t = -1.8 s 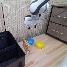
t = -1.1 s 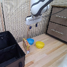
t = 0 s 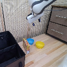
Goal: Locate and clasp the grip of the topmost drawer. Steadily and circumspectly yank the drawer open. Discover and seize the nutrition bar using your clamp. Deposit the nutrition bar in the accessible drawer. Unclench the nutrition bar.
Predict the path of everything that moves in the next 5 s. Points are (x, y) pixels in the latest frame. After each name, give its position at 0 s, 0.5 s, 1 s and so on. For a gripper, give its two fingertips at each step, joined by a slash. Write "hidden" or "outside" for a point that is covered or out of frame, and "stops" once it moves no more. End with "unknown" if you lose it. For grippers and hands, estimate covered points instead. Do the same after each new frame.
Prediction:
gripper: (39, 22)/(34, 25) (41, 20)/(36, 24) (43, 19)/(39, 24) (44, 18)/(40, 24) (44, 17)/(41, 23) (49, 15)/(46, 21) (54, 14)/(52, 20) (61, 14)/(58, 20) (64, 14)/(62, 20) (63, 16)/(62, 19) (62, 17)/(62, 18)

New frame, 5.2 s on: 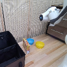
brown fabric drawer with metal handle: (59, 17) (57, 18) (55, 20) stops
gripper: (60, 17)/(60, 18) (55, 19)/(54, 20) (50, 21)/(50, 22) (49, 21)/(48, 24) (46, 20)/(45, 26) (47, 19)/(45, 25) (50, 17)/(47, 24) (49, 20)/(46, 26) (46, 23)/(41, 28) (43, 25)/(38, 29) (40, 26)/(34, 29)

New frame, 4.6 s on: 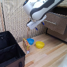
yellow and brown nutrition bar box: (26, 46) (26, 46) (26, 46) (26, 46) (26, 46) (26, 46) (26, 46) (26, 46) (26, 46) (26, 41) (26, 32)
gripper: (43, 25)/(37, 29) (40, 26)/(34, 30) (36, 29)/(30, 31) (31, 33)/(25, 35) (29, 36)/(23, 38) (27, 40)/(21, 42) (27, 43)/(22, 45) (27, 43)/(22, 46) (25, 44)/(24, 44) (26, 39)/(24, 40) (26, 30)/(25, 30)

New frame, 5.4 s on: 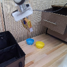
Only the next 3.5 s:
yellow and brown nutrition bar box: (27, 24) (28, 12) (33, 5) (42, 1) (50, 0) hidden hidden (63, 0)
gripper: (27, 22)/(25, 23) (29, 11)/(27, 12) (33, 3)/(31, 4) outside outside outside outside outside

